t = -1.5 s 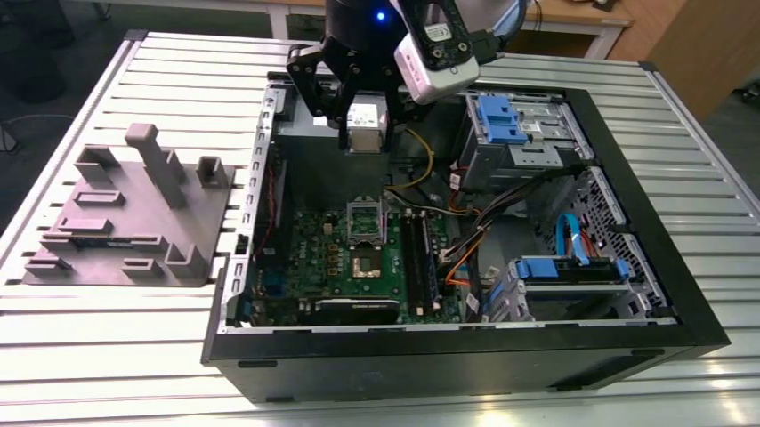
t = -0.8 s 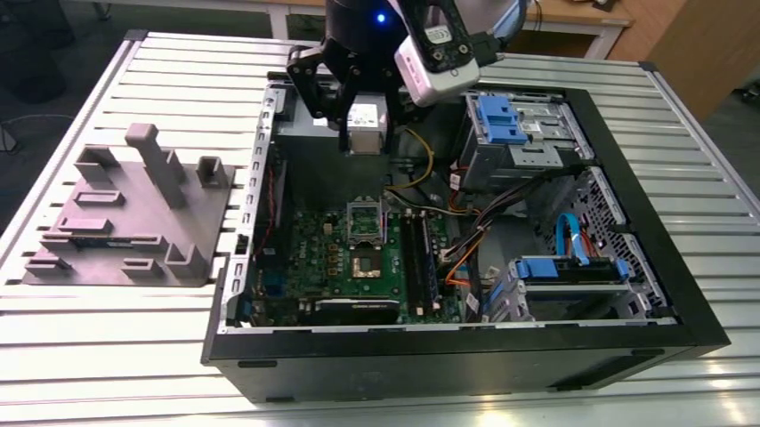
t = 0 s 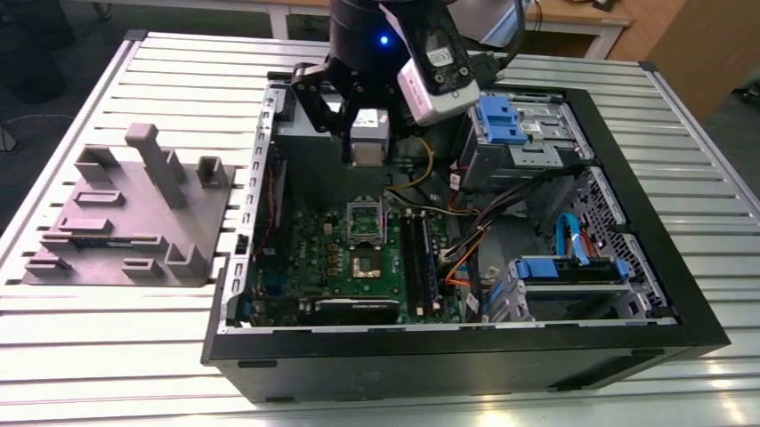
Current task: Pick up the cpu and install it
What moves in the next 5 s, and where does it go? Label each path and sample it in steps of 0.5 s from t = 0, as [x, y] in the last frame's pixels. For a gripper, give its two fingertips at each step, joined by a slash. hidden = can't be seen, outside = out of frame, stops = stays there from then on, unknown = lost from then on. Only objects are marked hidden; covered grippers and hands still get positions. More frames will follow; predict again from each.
square silver CPU: [367, 154] [368, 162] [369, 170] [370, 178] [370, 184] [371, 191] [372, 198] [372, 203] [372, 207] [372, 212] [372, 217]
gripper: [388, 163]/[352, 162] [389, 172]/[354, 172] [391, 181]/[355, 180] [391, 187]/[356, 186] [391, 192]/[356, 192] [391, 198]/[357, 197] [392, 205]/[358, 205] [393, 211]/[359, 210] [393, 215]/[360, 215] [393, 220]/[360, 220] [392, 224]/[360, 224]

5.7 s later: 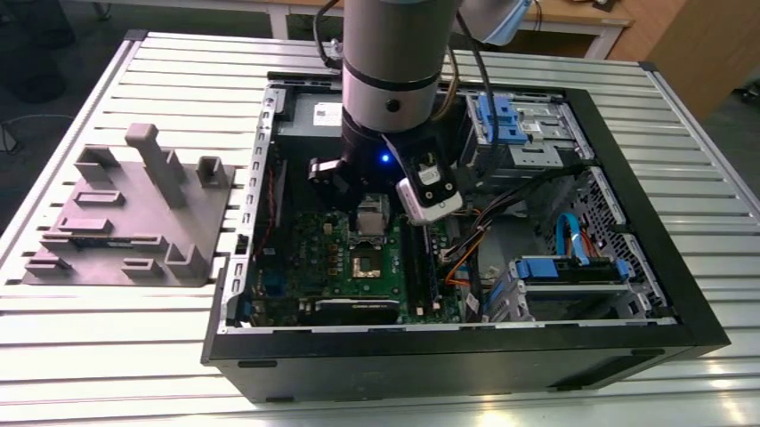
square silver CPU: [370, 224] [370, 228] [369, 231] [369, 232] [369, 235] [369, 240] [368, 245] [368, 249] [368, 253] stops
gripper: [391, 230]/[360, 230] [391, 234]/[360, 234] [390, 238]/[360, 238] [390, 238]/[360, 238] [390, 240]/[360, 240] [389, 245]/[359, 245] [389, 251]/[359, 251] [388, 255]/[359, 256] [388, 259]/[359, 260] stops

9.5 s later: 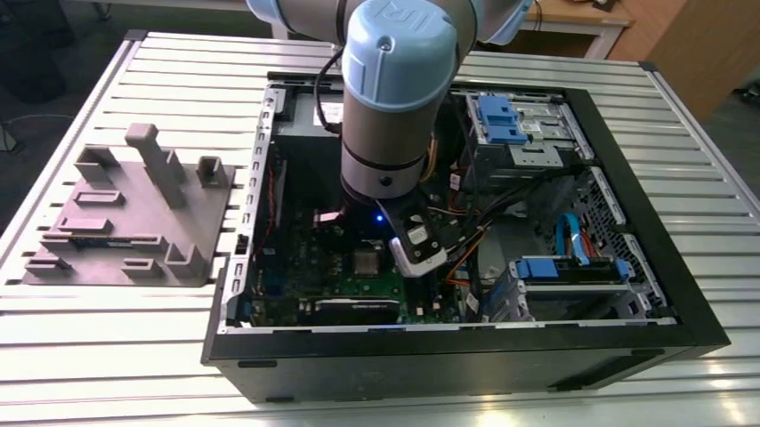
gripper: [389, 267]/[356, 267] [387, 267]/[360, 268] [387, 267]/[360, 268] [387, 267]/[360, 268] [389, 267]/[357, 267] [389, 267]/[357, 267] [389, 266]/[357, 266] [387, 263]/[360, 264] [380, 263]/[366, 263] [373, 263]/[373, 263] [373, 263]/[373, 263]

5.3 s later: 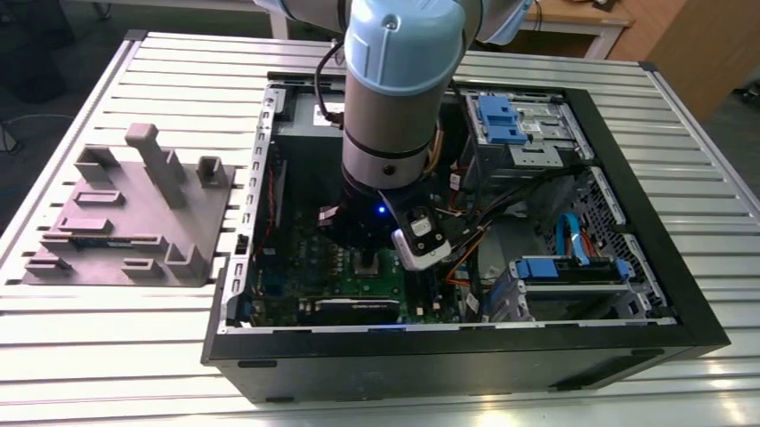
gripper: [373, 263]/[373, 263] [373, 263]/[373, 263] [373, 262]/[373, 262] [373, 259]/[373, 259] [374, 255]/[373, 255] [374, 251]/[374, 251] [374, 245]/[374, 245] stops

